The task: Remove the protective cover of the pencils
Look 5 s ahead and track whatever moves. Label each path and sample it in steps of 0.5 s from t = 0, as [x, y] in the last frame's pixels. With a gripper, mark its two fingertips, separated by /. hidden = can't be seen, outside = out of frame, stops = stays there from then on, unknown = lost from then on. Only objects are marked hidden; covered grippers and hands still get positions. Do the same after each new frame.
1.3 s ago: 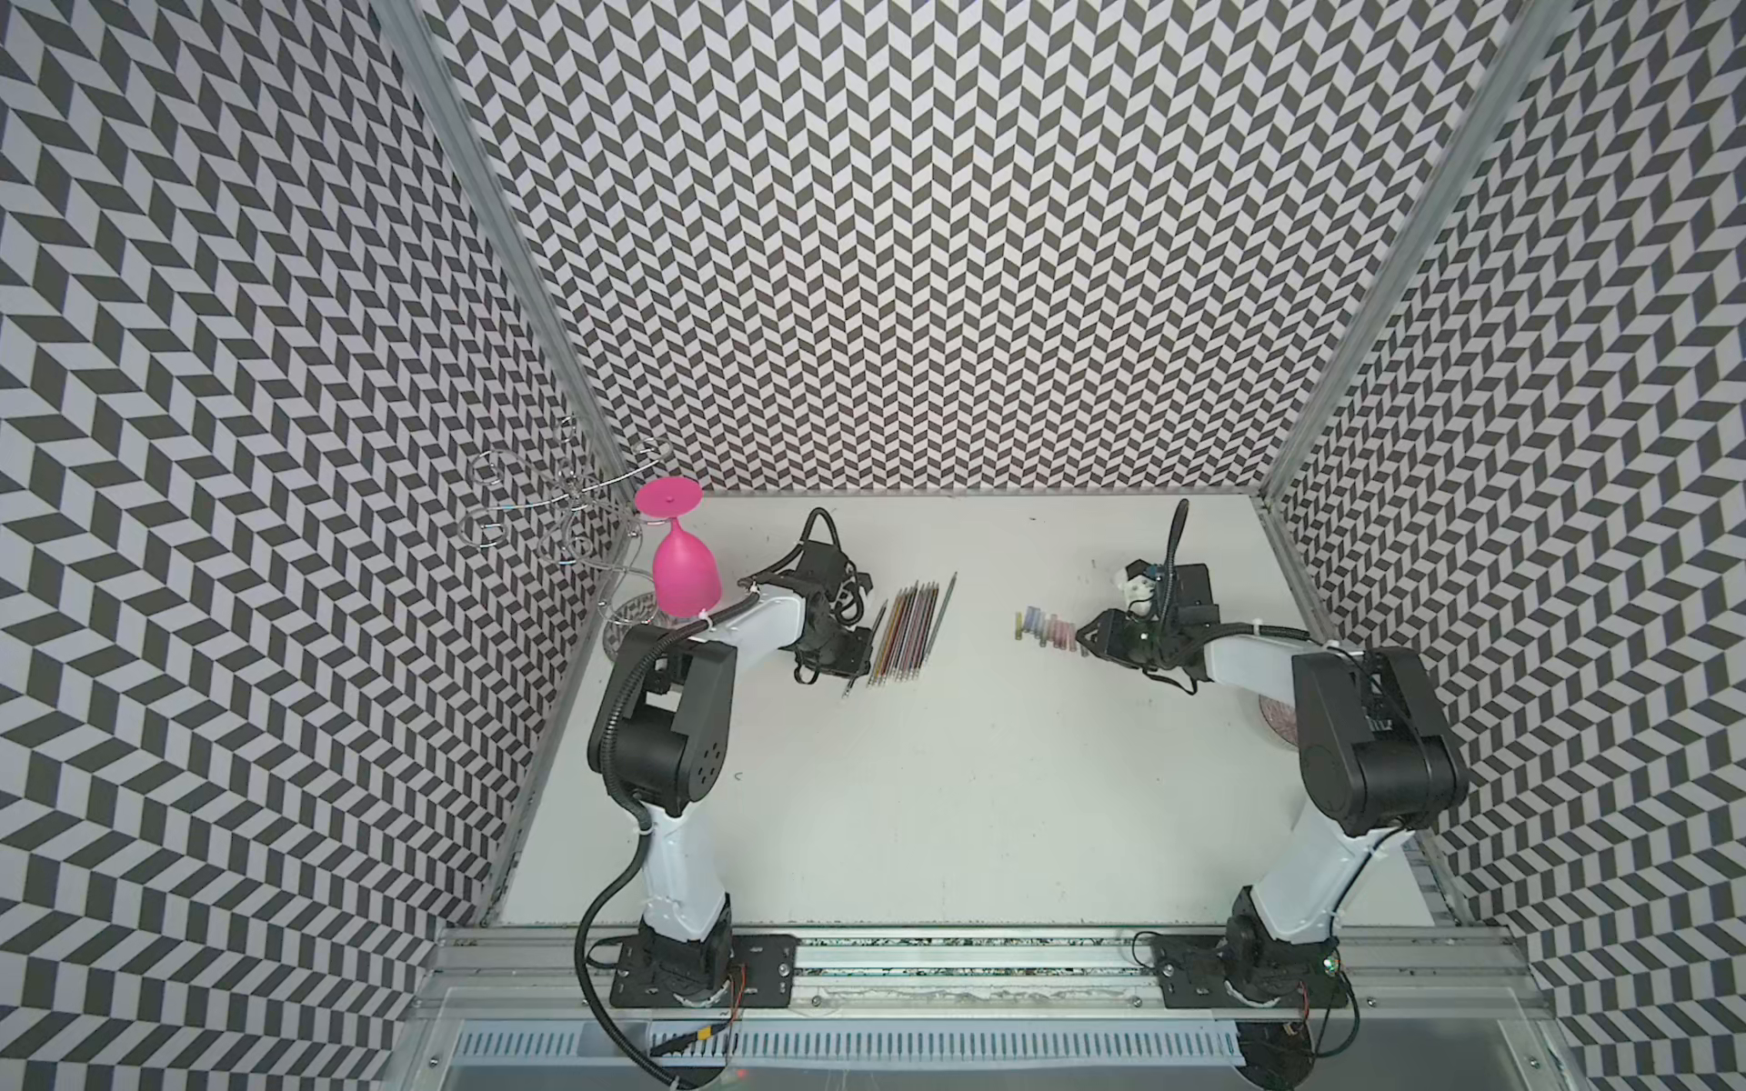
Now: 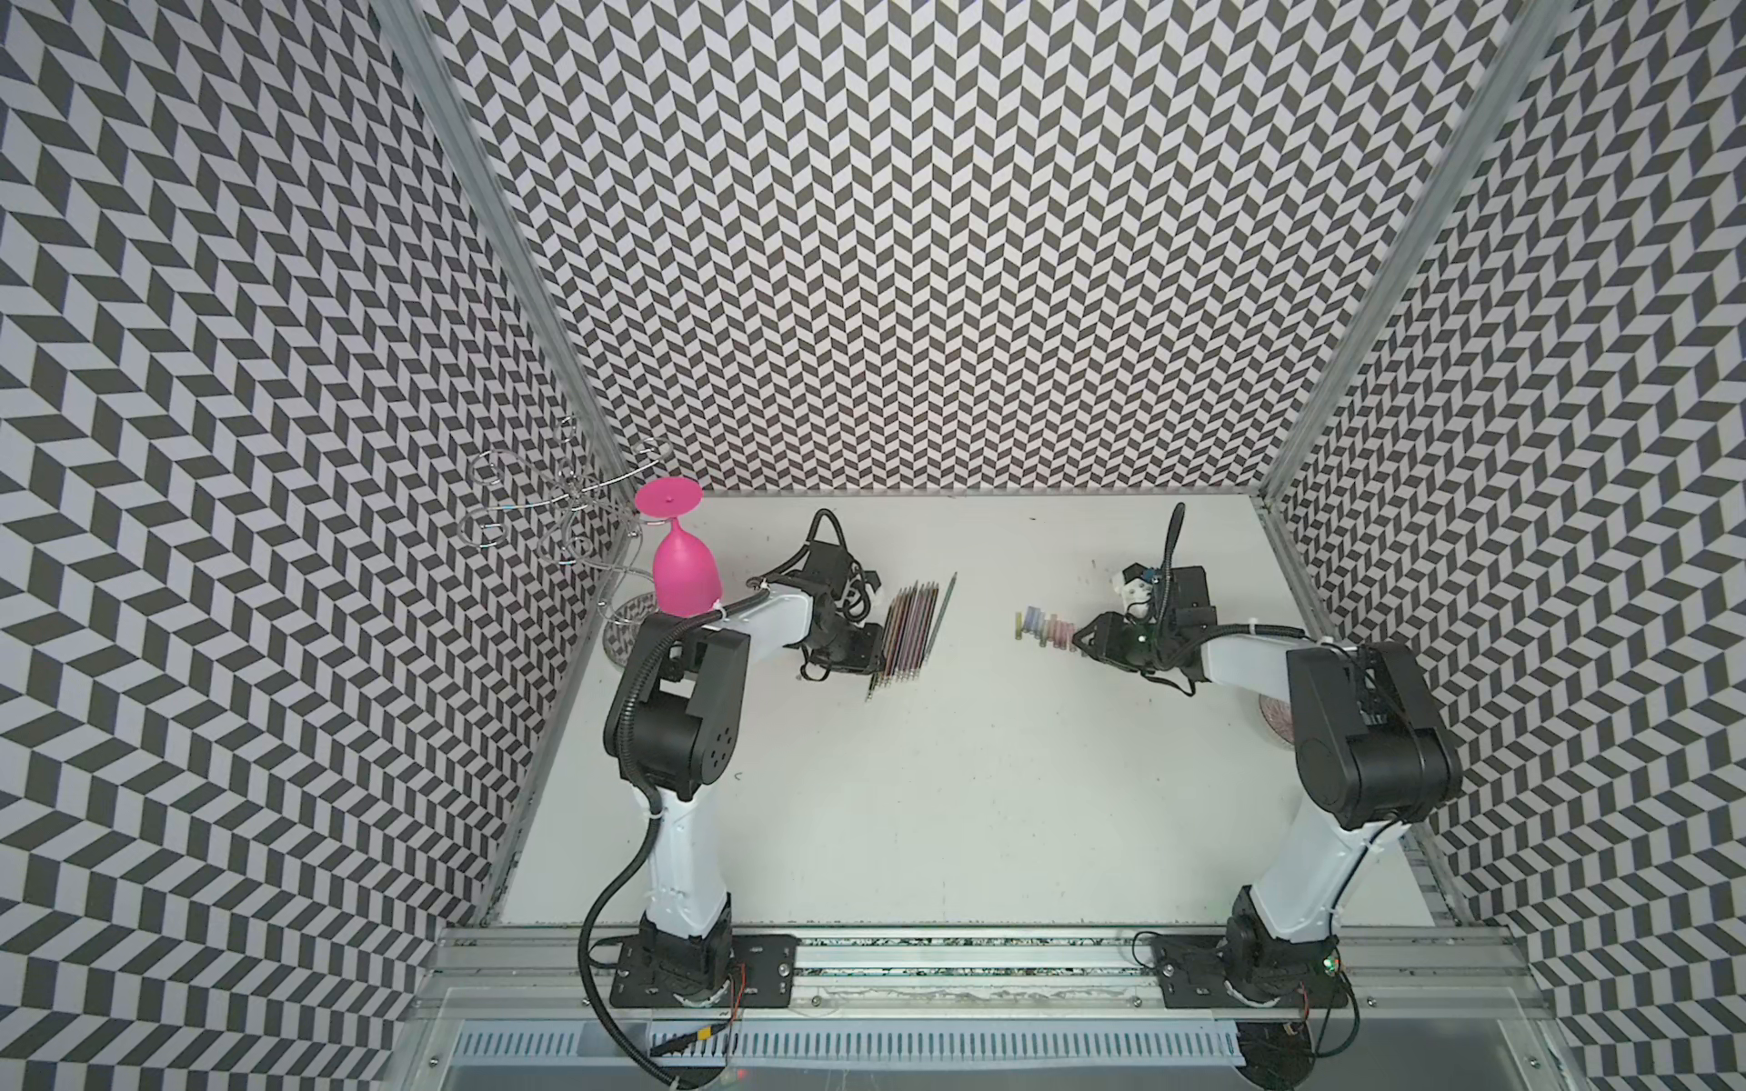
robot's left gripper: [875, 666]/[886, 667] [879, 667]/[890, 669] [873, 632]/[885, 634] [869, 600]/[883, 604] [873, 597]/[888, 601] [876, 596]/[891, 600] [876, 596]/[891, 600] [875, 595]/[892, 600] [840, 562]/[898, 586] [822, 555]/[880, 577] [801, 569]/[863, 595]
robot's right gripper: [1075, 637]/[1089, 643] [1072, 637]/[1086, 642] [1058, 636]/[1069, 641] [966, 621]/[976, 626] [941, 611]/[951, 616] [932, 606]/[942, 612] [929, 604]/[939, 610] [930, 604]/[940, 610] [1077, 552]/[1136, 553] [1153, 670]/[1228, 674] [1164, 617]/[1237, 627]

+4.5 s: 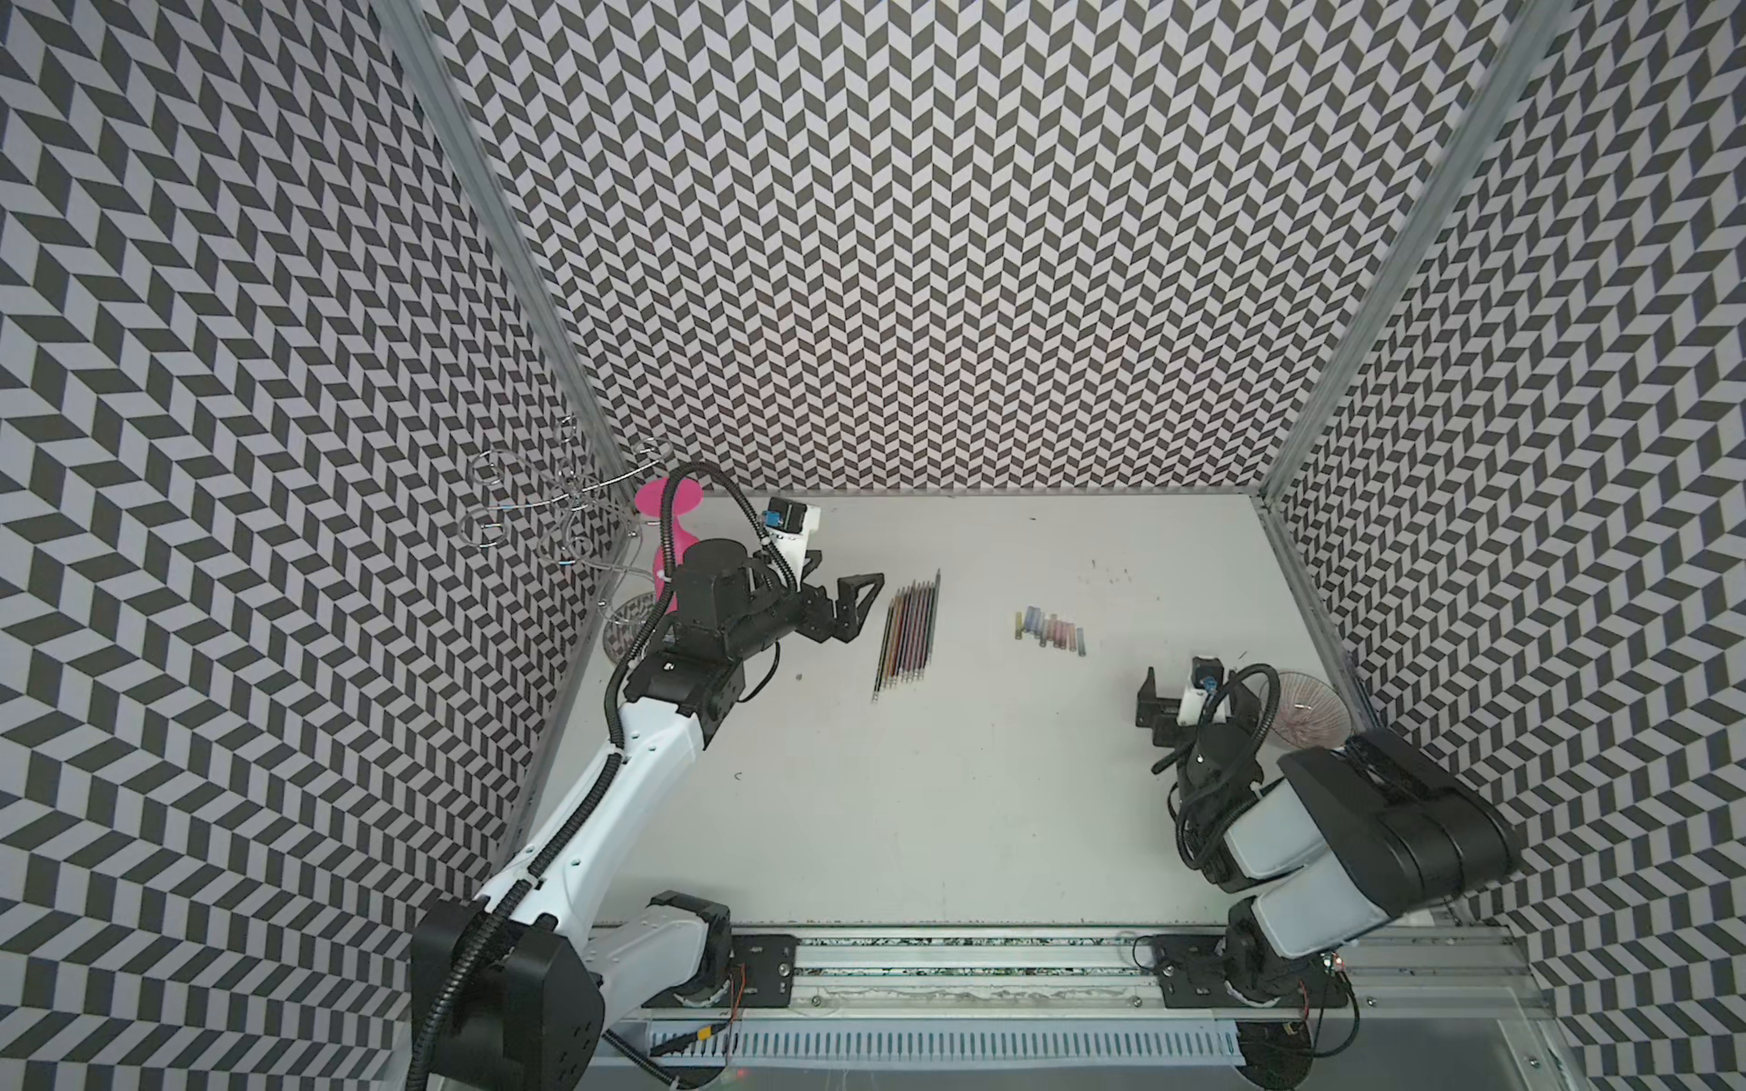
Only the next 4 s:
robot's left gripper: [822, 555]/[880, 577] [801, 569]/[863, 595] [731, 622]/[796, 637] [719, 626]/[785, 631] [710, 632]/[779, 633] stops
robot's right gripper: [1153, 670]/[1228, 674] [1164, 617]/[1237, 627] [1161, 619]/[1233, 628] [1158, 623]/[1230, 631] [1160, 615]/[1230, 622] [1156, 615]/[1226, 620] [1155, 615]/[1225, 620] [1148, 656]/[1217, 651] [1152, 614]/[1221, 616]

